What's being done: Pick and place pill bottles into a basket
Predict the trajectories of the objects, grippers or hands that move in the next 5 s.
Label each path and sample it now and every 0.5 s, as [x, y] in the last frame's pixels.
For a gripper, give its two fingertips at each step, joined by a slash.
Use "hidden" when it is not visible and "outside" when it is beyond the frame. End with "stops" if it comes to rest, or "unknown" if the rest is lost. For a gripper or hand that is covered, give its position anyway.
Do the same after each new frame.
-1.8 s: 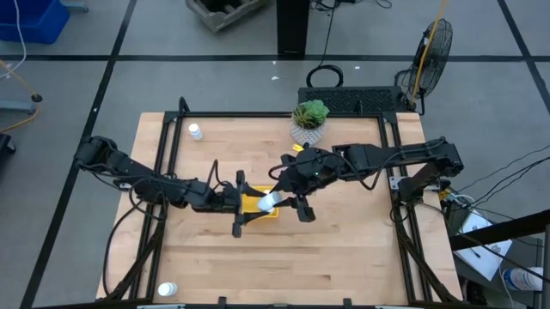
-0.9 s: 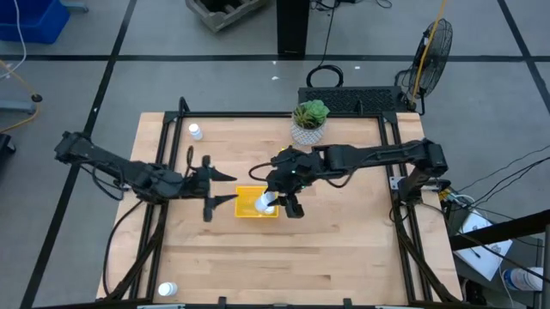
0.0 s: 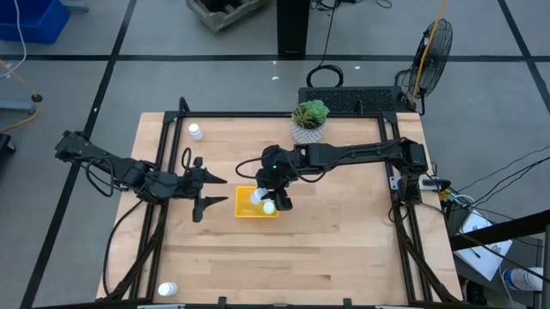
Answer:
white pill bottle: [259, 196] [258, 202] [255, 203] [255, 209] [255, 210] [255, 211] [255, 211] [253, 210] [251, 208] stops
robot's left gripper: [228, 182]/[229, 198] [228, 182]/[229, 197] [231, 185]/[232, 200] [244, 197]/[244, 212] [247, 200]/[246, 214] stops
robot's right gripper: [262, 198]/[259, 190] [261, 204]/[258, 195] [258, 205]/[255, 197] [258, 212]/[255, 203] [259, 214]/[255, 205] [258, 214]/[255, 205] [258, 214]/[254, 205] [256, 213]/[252, 204] [254, 212]/[250, 203] stops

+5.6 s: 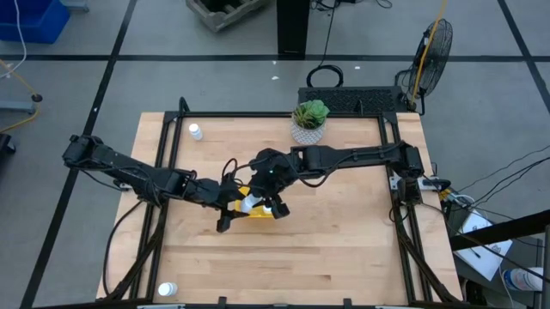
white pill bottle: [250, 202] [250, 202] [250, 200] [252, 192] [254, 180] [256, 174] stops
robot's left gripper: [250, 200]/[250, 214] [253, 200]/[252, 214] [254, 201]/[253, 212] [257, 193]/[257, 204] [262, 176]/[263, 187] [263, 169]/[265, 181] stops
robot's right gripper: [253, 206]/[249, 197] [253, 207]/[249, 197] [253, 207]/[248, 197] [252, 193]/[249, 180] [270, 172]/[270, 158] [281, 174]/[282, 159] [272, 177]/[274, 155] [259, 182]/[258, 161] [254, 183]/[253, 162] stops

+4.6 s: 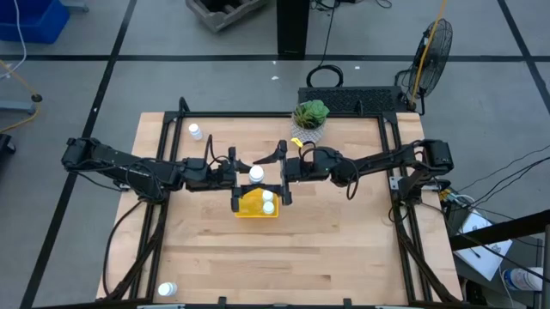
white pill bottle: [256, 175] [256, 175] [256, 175] [256, 178] [256, 181] [254, 187] [254, 188] [254, 188] [254, 187] [250, 187] [249, 193]
robot's left gripper: [264, 171]/[265, 183] [264, 171]/[265, 183] [264, 171]/[265, 183] [260, 173]/[260, 192] [246, 171]/[246, 190] [250, 175]/[249, 193] [256, 177]/[254, 195] [259, 179]/[258, 194] [259, 181]/[258, 192] [254, 181]/[254, 191] [256, 190]/[256, 200]
robot's right gripper: [254, 184]/[253, 163] [253, 183]/[252, 163] [252, 183]/[251, 166] [253, 184]/[252, 173] [254, 187]/[253, 177] [251, 192]/[250, 183] [252, 195]/[250, 185] [252, 195]/[250, 185] [253, 196]/[251, 186] [264, 212]/[259, 192] [275, 210]/[269, 188]

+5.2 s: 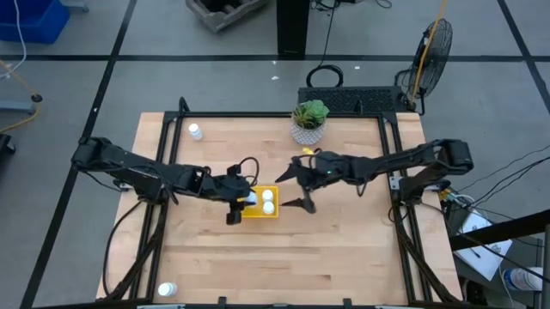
white pill bottle: [249, 197] [250, 201] [255, 206] [258, 210] stops
robot's left gripper: [255, 193]/[256, 202] [256, 196]/[256, 205] [263, 204]/[263, 213] [264, 201]/[265, 217] [244, 174]/[246, 190] [199, 131]/[211, 141] [179, 122]/[193, 129] [186, 121]/[201, 126] [186, 121]/[201, 124] [186, 127]/[201, 129] [187, 128]/[202, 130]
robot's right gripper: [280, 205]/[274, 183] [288, 199]/[283, 176] [288, 198]/[283, 175] [288, 198]/[283, 176] [288, 199]/[284, 176] [289, 200]/[284, 177] [290, 203]/[284, 181] [290, 206]/[284, 183] [290, 209]/[284, 186] stops

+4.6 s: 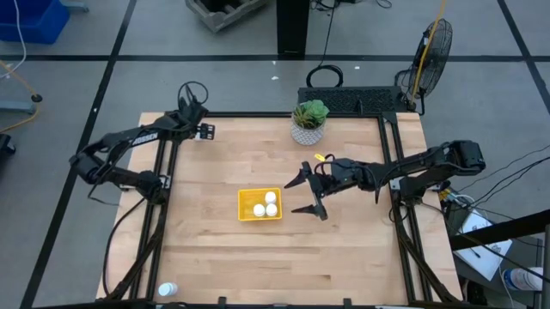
white pill bottle: [195, 131] [195, 131] [197, 132] hidden hidden hidden [245, 190] [252, 196] [256, 197] [260, 200] [260, 200]
robot's left gripper: [186, 127]/[201, 129] [188, 129]/[203, 131] [190, 129]/[205, 131] [194, 130]/[203, 131] [211, 135]/[219, 138] [232, 166]/[236, 173] [247, 184]/[249, 193] [253, 187]/[256, 196] [257, 189]/[260, 198] stops

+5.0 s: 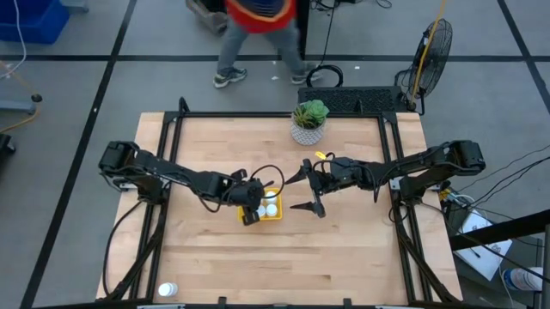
robot's left gripper: [257, 193]/[259, 201] [257, 192]/[259, 201] [258, 191]/[261, 200] [260, 193]/[262, 202] [260, 192]/[262, 202] [259, 192]/[262, 204] [258, 190]/[261, 202] [226, 206]/[228, 219] [201, 234]/[202, 248] [174, 265]/[172, 280] [168, 272]/[165, 288]

